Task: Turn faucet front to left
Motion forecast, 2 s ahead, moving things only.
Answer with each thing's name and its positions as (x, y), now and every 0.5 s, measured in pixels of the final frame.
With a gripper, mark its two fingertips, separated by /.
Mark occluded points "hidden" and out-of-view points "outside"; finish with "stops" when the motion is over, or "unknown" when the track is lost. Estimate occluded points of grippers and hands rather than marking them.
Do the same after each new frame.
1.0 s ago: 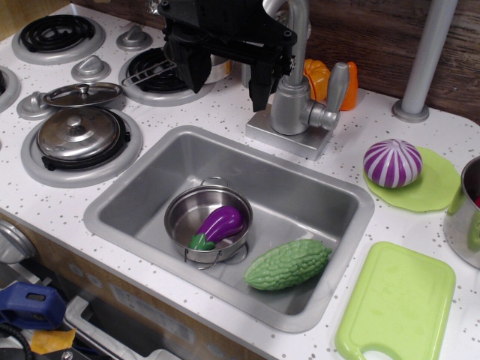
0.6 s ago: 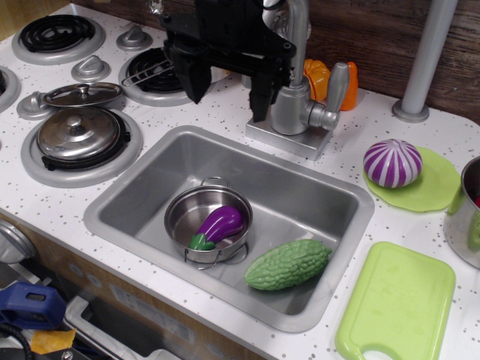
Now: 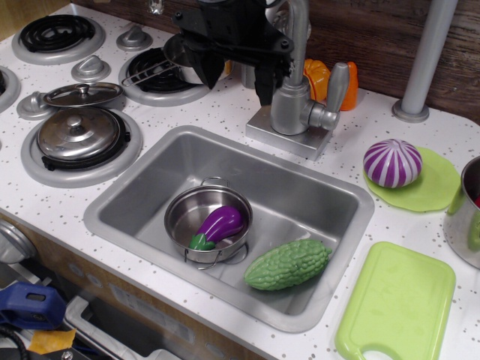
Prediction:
gray faucet spout: (275, 36) (276, 35) (272, 33) (270, 27) (267, 21)
black robot gripper: (210, 88)/(265, 105) (219, 70)/(269, 86) (231, 67)/(257, 75) (224, 48)/(247, 56) (217, 29)/(238, 37)

